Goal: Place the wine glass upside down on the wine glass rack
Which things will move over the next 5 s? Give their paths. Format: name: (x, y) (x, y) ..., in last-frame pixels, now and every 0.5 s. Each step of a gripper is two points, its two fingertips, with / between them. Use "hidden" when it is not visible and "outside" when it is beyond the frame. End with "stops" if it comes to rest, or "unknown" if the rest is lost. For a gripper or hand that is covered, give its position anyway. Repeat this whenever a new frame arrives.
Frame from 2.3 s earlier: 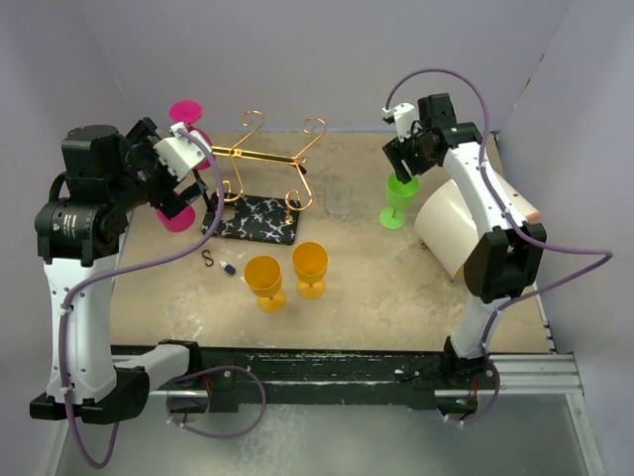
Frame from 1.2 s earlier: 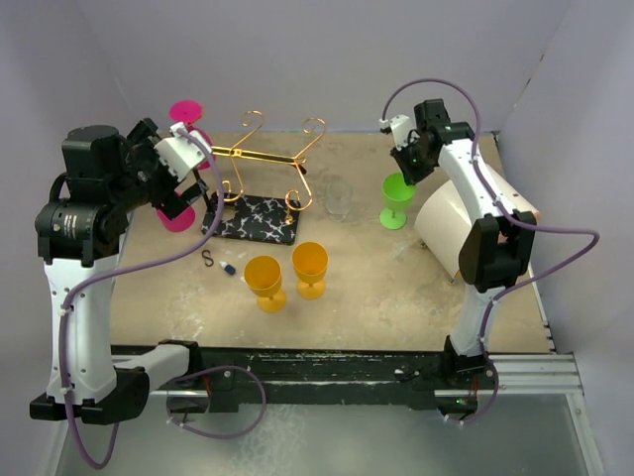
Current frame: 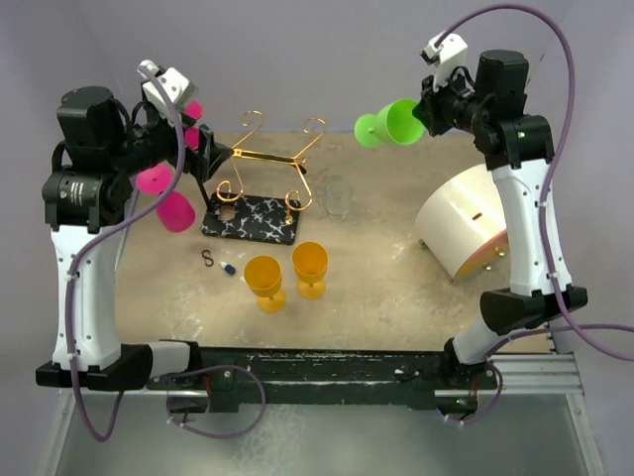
green wine glass: (391, 124) (351, 119) (344, 125) (343, 131) (344, 134) (340, 144) (297, 121) (243, 98) (225, 75) (219, 53) (220, 79)
robot's left gripper: (198, 120)/(232, 148) (235, 106)/(258, 120) (276, 115)/(291, 120) (298, 126)/(304, 127) (304, 128)/(304, 128) (299, 131)/(299, 131) (253, 115)/(253, 115) (190, 92)/(190, 92) (145, 56)/(145, 56) (184, 34)/(184, 34) (197, 52)/(197, 52)
robot's right gripper: (413, 110)/(414, 110) (378, 101)/(379, 100) (370, 106)/(370, 105) (367, 112)/(367, 112) (368, 114)/(369, 113) (364, 136)/(381, 109) (371, 149)/(397, 109) (378, 155)/(406, 117) (390, 153)/(420, 115) (395, 152)/(425, 116) (397, 155)/(427, 118)

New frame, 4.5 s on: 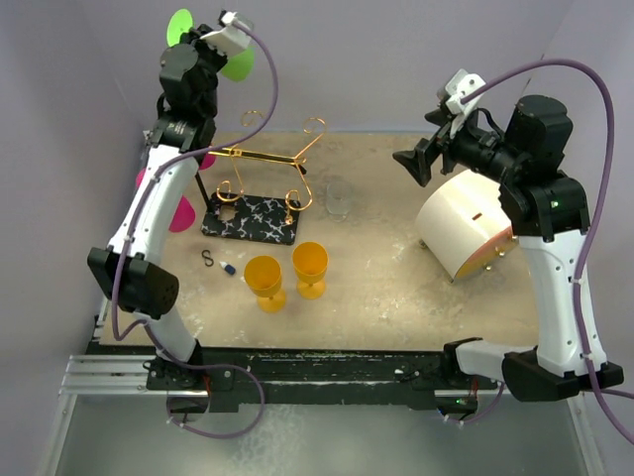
green wine glass: (219, 53) (220, 80) (227, 108) (234, 137) (244, 148) (252, 153) (261, 155) (266, 152) (268, 145) (266, 142) (262, 146)
robot's left gripper: (186, 34)/(186, 34) (199, 55)/(199, 55) (216, 96)/(216, 96) (220, 106)/(220, 106) (230, 114)/(230, 114) (240, 119)/(240, 119) (249, 120)/(249, 120) (257, 120)/(257, 120) (257, 114)/(257, 114) (251, 108)/(251, 108) (249, 115)/(249, 115)
robot's right gripper: (395, 152)/(425, 116) (397, 155)/(428, 118) (398, 155)/(428, 119) (399, 156)/(429, 120) (401, 155)/(432, 120) (403, 155)/(434, 119) stops

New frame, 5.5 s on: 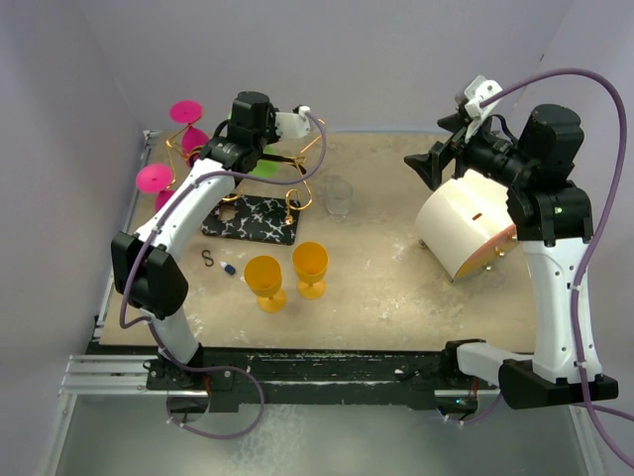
robot's left gripper: (248, 118)/(248, 118) (247, 119)/(248, 121) (244, 122)/(246, 126) (241, 125)/(243, 131) (237, 127)/(240, 134) (225, 131)/(232, 143) (182, 144)/(218, 174) (170, 170)/(210, 194) (165, 168)/(206, 189) stops
robot's right gripper: (406, 156)/(438, 122) (405, 157)/(436, 122) (406, 157)/(437, 122) (407, 157)/(438, 122) (407, 158)/(438, 124) (408, 159)/(439, 126) (371, 192)/(391, 157) (330, 243)/(339, 213) (321, 255)/(332, 231) (328, 250)/(337, 234) (332, 259)/(336, 249)

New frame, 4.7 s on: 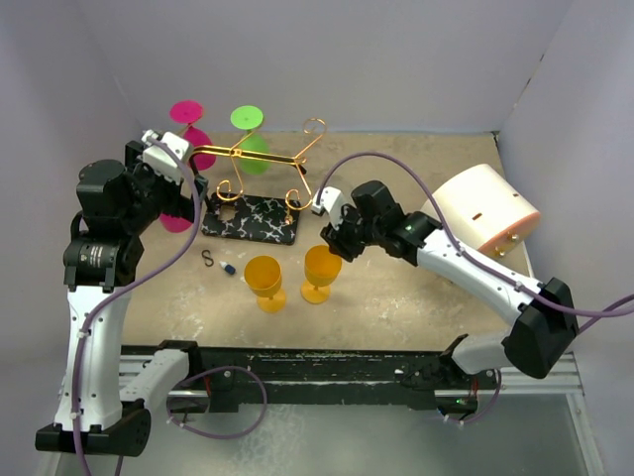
orange wine glass: (321, 271) (323, 270) (329, 278) (335, 270) (341, 242) (341, 219) (336, 194) (326, 169) (315, 162) (306, 162) (304, 163)
robot's left gripper: (166, 166)/(207, 187) (165, 166)/(206, 188) (166, 167)/(207, 189) (159, 164)/(202, 182) (176, 172)/(215, 192) (184, 178)/(222, 196) (198, 177)/(232, 194) (234, 164)/(253, 169) (245, 155)/(256, 156) (257, 161)/(262, 161) (262, 164)/(262, 164)
robot's right gripper: (330, 251)/(337, 237) (333, 259)/(336, 251) (336, 259)/(336, 257) (342, 250)/(343, 249) (355, 222)/(355, 221) (362, 198)/(362, 197) (358, 170)/(358, 169) (349, 141)/(349, 141) (338, 140)/(338, 139) (327, 140)/(328, 140) (325, 140)/(326, 139)

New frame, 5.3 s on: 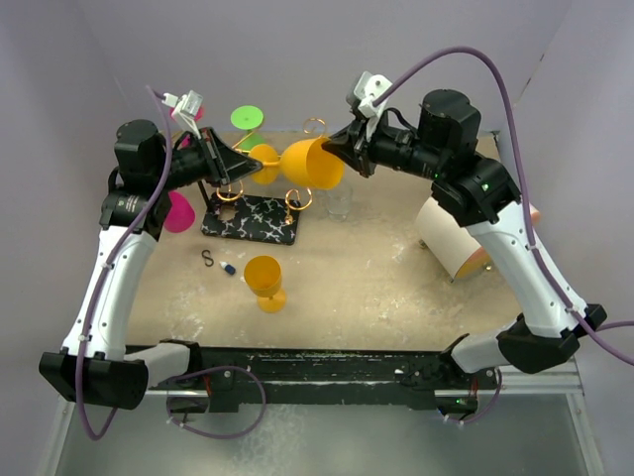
orange wine glass: (302, 164) (278, 158) (246, 172) (210, 197) (184, 217) (193, 219) (204, 211) (219, 203) (230, 199) (238, 203) (242, 211)
robot's left gripper: (261, 163)/(261, 163) (238, 156)/(238, 156) (188, 153)/(188, 153) (148, 178)/(148, 178) (150, 183)/(150, 183) (179, 181)/(179, 181) (194, 173)/(194, 173) (216, 166)/(216, 166) (220, 164)/(220, 164) (230, 164)/(230, 164) (231, 176)/(231, 176)
robot's right gripper: (323, 143)/(324, 141) (335, 167)/(353, 134) (362, 183)/(383, 148) (365, 180)/(387, 145) stops

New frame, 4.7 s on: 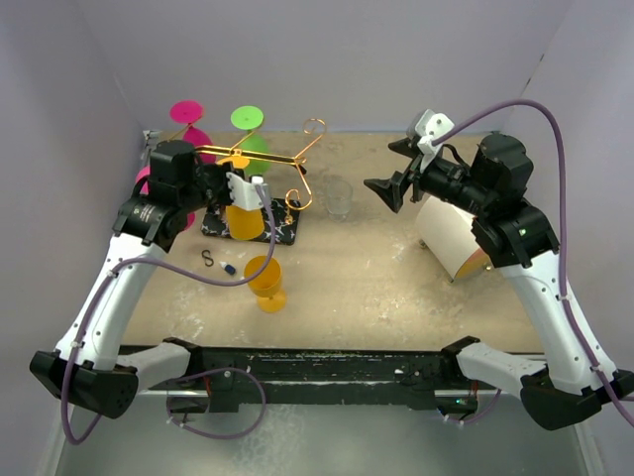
orange wine glass: (243, 206) (241, 215) (238, 220) (234, 221) (234, 219) (235, 217) (234, 214) (233, 211) stops
robot's left gripper: (233, 169)/(233, 169) (230, 178)/(230, 178) (225, 185)/(225, 185) (219, 186)/(219, 186) (220, 185)/(220, 185) (219, 186)/(220, 191) (216, 187)/(218, 195) (212, 190)/(215, 201) (199, 189)/(207, 213) (188, 191)/(215, 228) (171, 195)/(207, 227)
robot's right gripper: (365, 179)/(388, 145) (366, 179)/(389, 145) (366, 178)/(390, 144) (377, 167)/(409, 132) (379, 165)/(413, 131) (378, 167)/(410, 133) (377, 168)/(409, 133) (377, 169)/(409, 134) (375, 167)/(407, 134) (364, 175)/(390, 147) (350, 189)/(370, 176)

